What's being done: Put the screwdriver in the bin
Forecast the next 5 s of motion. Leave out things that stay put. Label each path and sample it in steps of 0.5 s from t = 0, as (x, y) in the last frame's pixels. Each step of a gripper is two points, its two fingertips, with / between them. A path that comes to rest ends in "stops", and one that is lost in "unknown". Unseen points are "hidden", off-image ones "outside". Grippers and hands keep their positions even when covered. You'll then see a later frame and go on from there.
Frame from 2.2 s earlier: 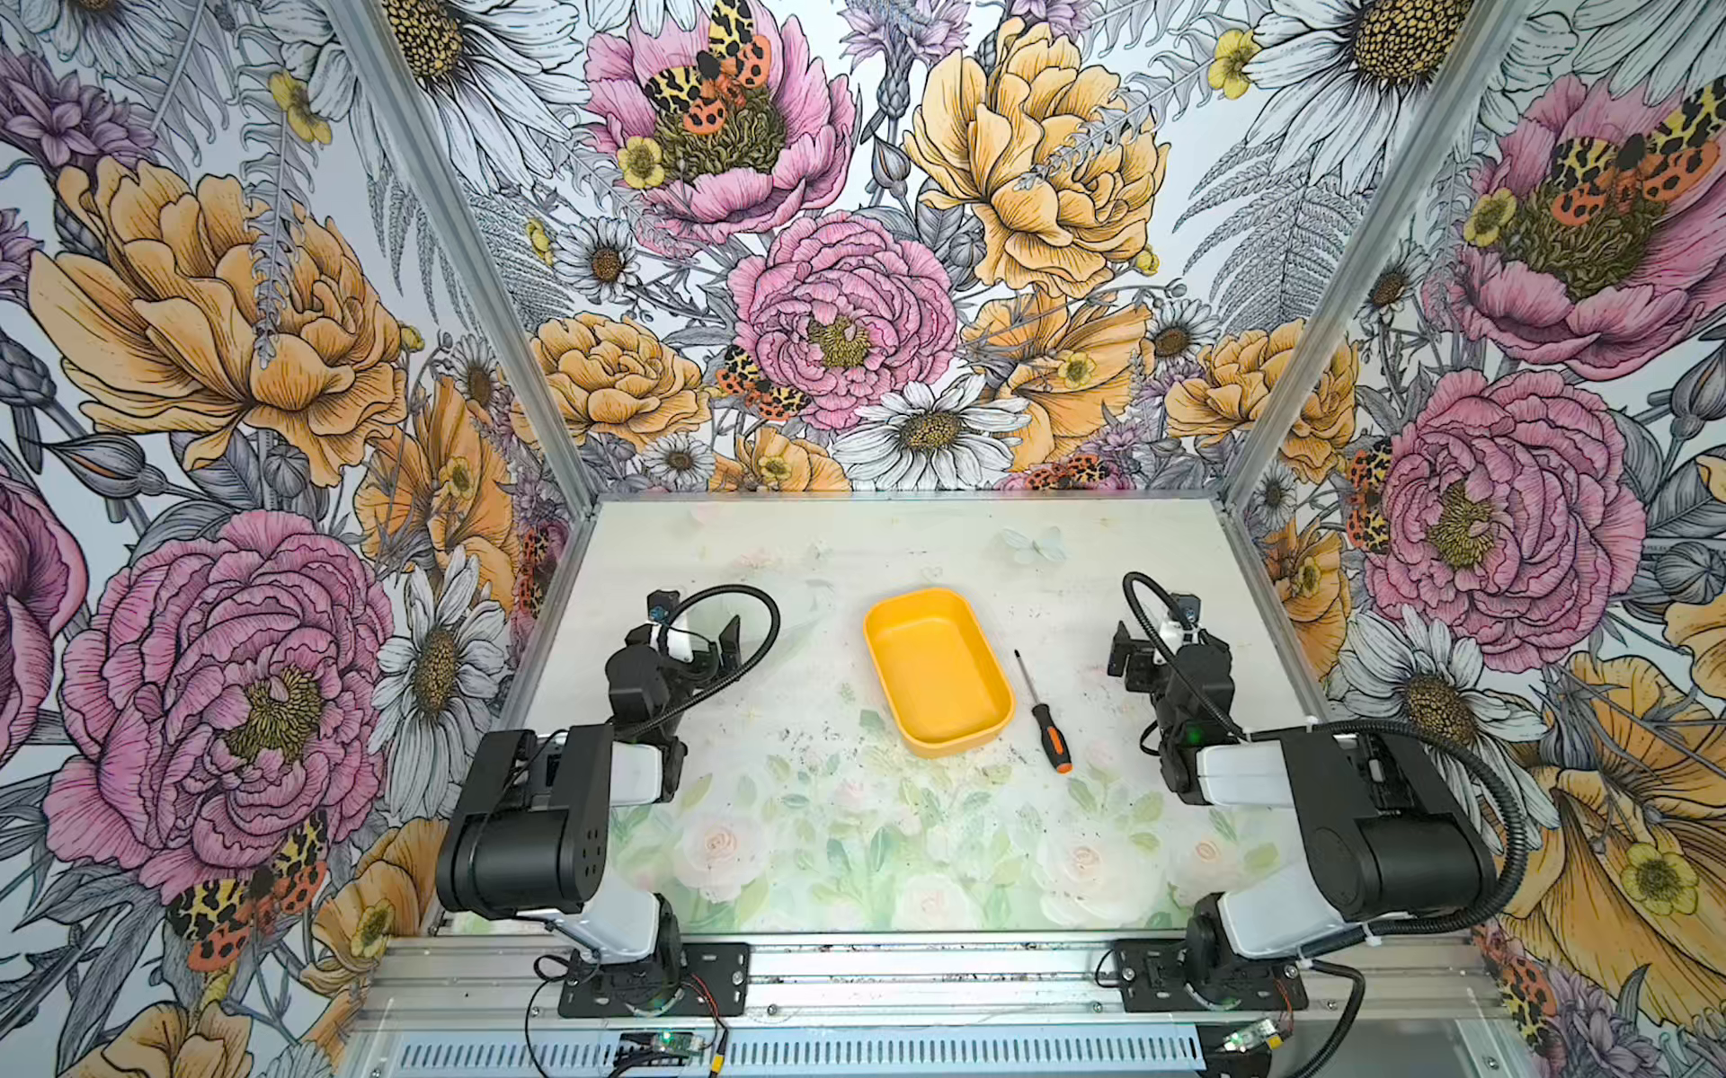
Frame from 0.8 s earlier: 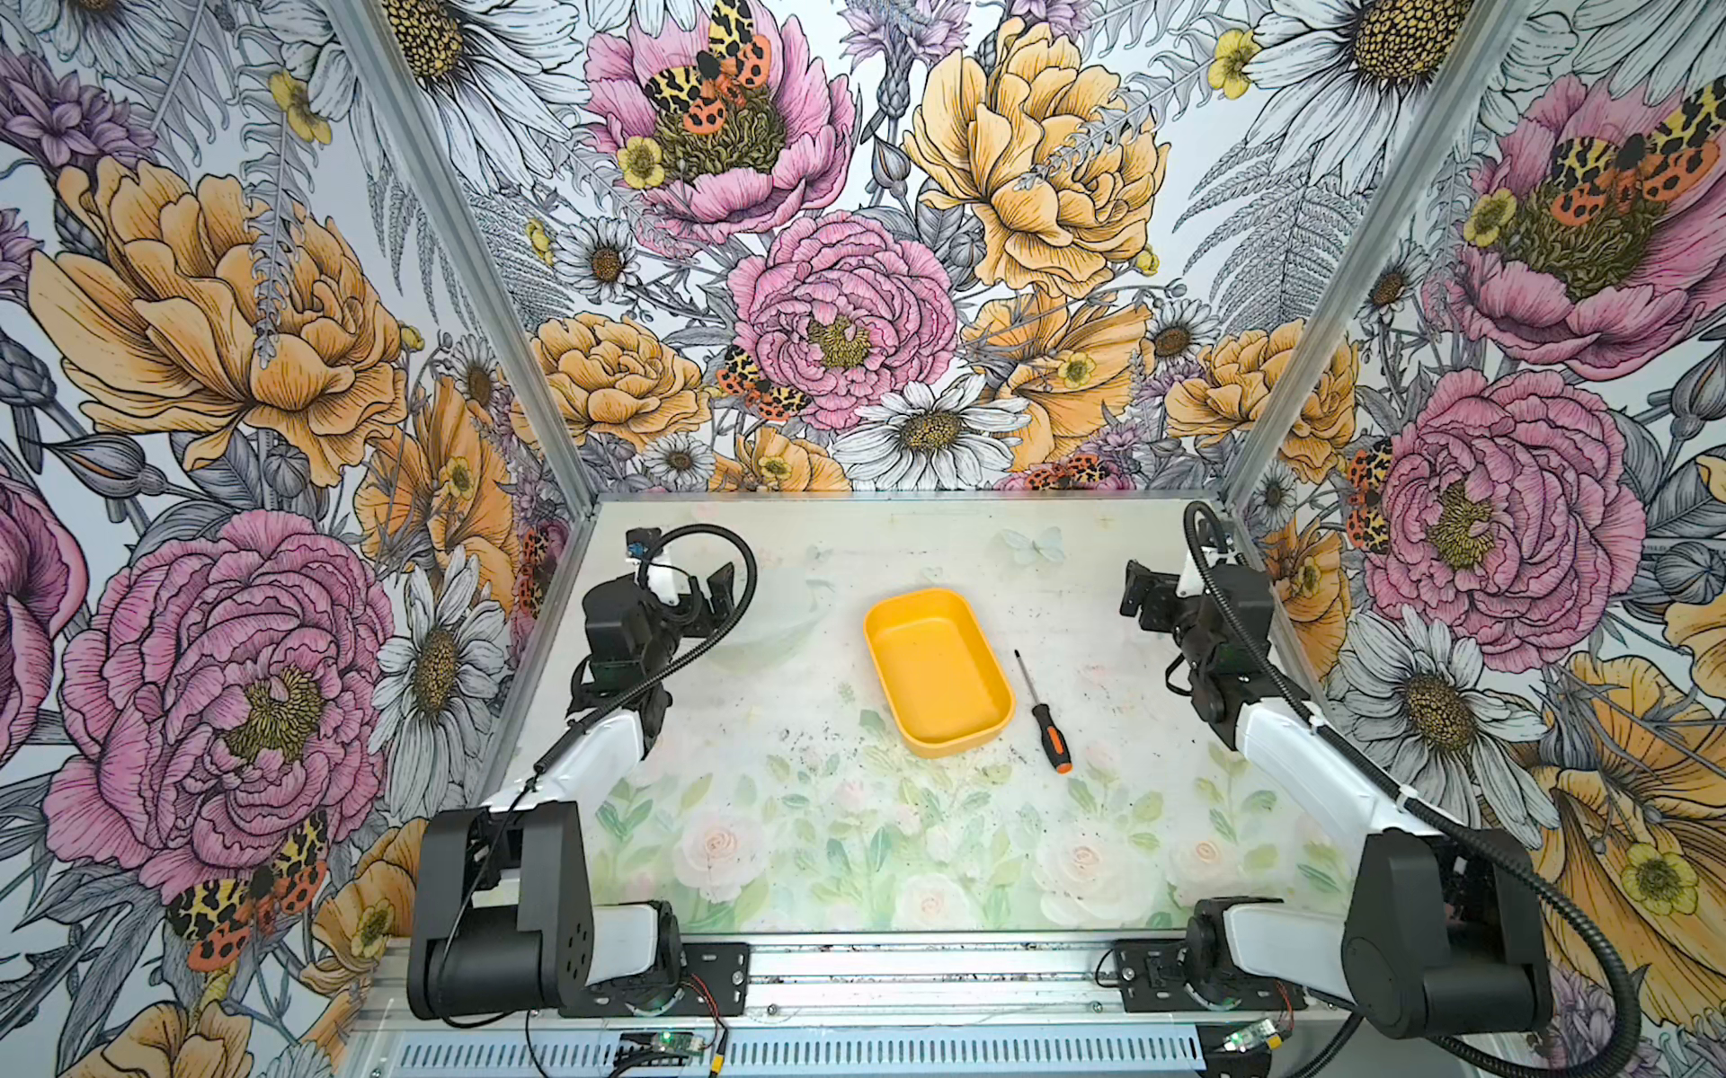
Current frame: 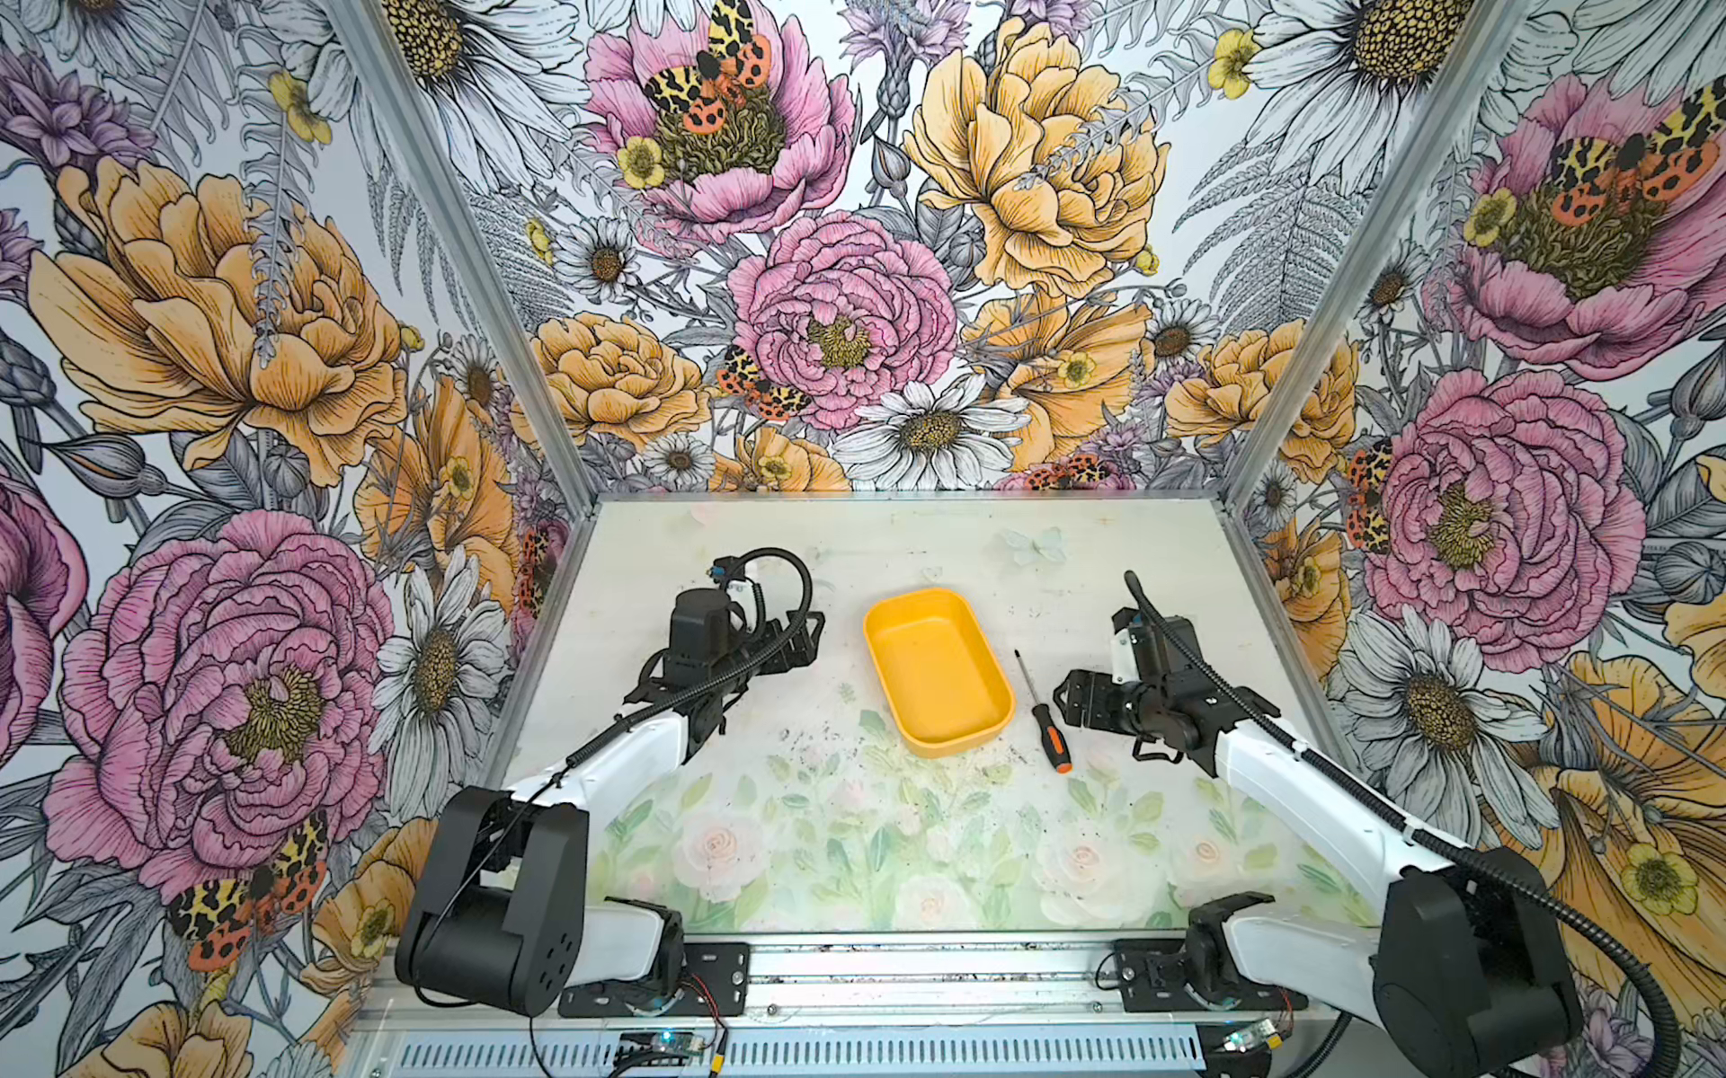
black and orange screwdriver: (1044, 717) (1044, 717) (1044, 717) (1044, 716) (1047, 712) (1030, 654) (984, 601) (946, 648) (938, 667) (938, 678) (939, 685)
right gripper: (1054, 701)/(1076, 676) (1030, 738)/(1044, 709) (1031, 753)/(1038, 718) (1034, 751)/(1041, 721) (1042, 735)/(1056, 722) (1023, 683)/(1040, 673) (976, 636)/(993, 628) (941, 677)/(959, 668) (932, 695)/(950, 685) stops

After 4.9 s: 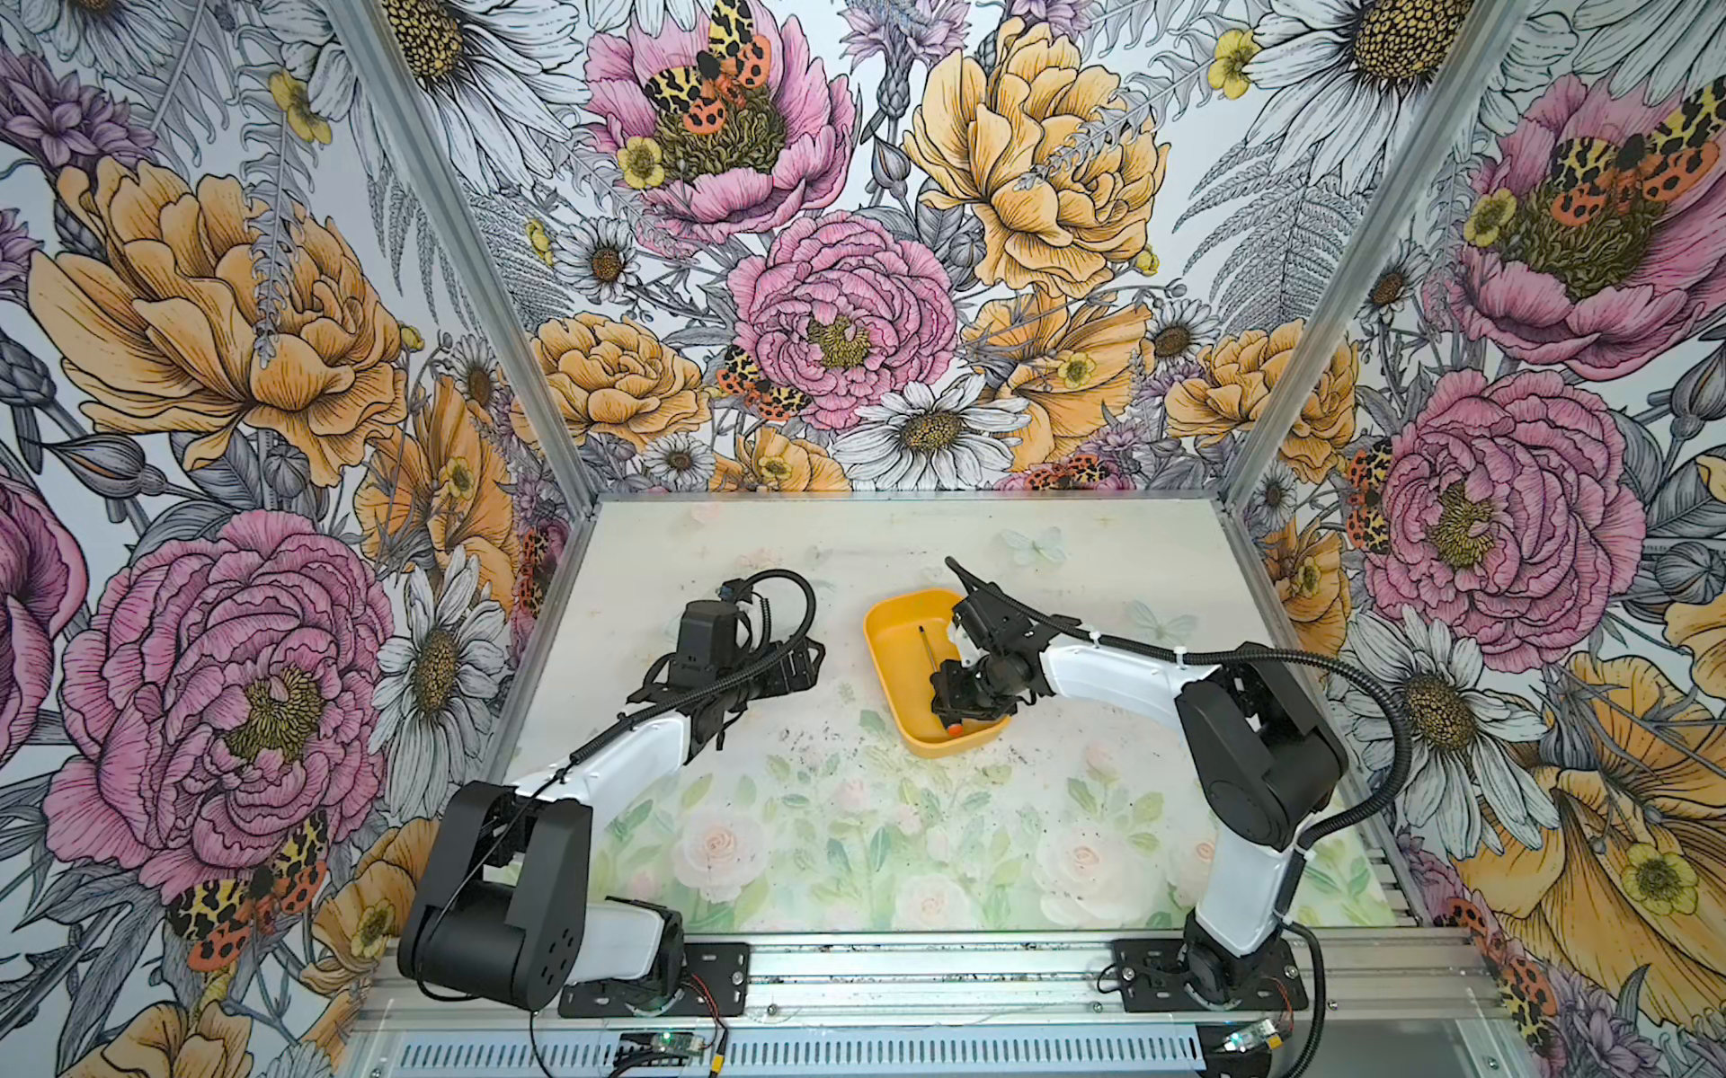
left gripper: (798, 639)/(825, 649) (798, 641)/(825, 653) (798, 642)/(825, 655) (785, 639)/(815, 652) (723, 616)/(768, 623) (634, 628)/(688, 625) (604, 639)/(658, 635) (631, 627)/(685, 626) (649, 620)/(703, 621) (656, 617)/(710, 618) (667, 613)/(721, 611)
right gripper: (933, 709)/(952, 698) (933, 709)/(954, 696) (931, 704)/(952, 682) (950, 671)/(970, 644) (1040, 604)/(1063, 582) (1101, 619)/(1134, 608) (1130, 642)/(1170, 635) (1142, 649)/(1188, 646) (1141, 648)/(1189, 645) stops

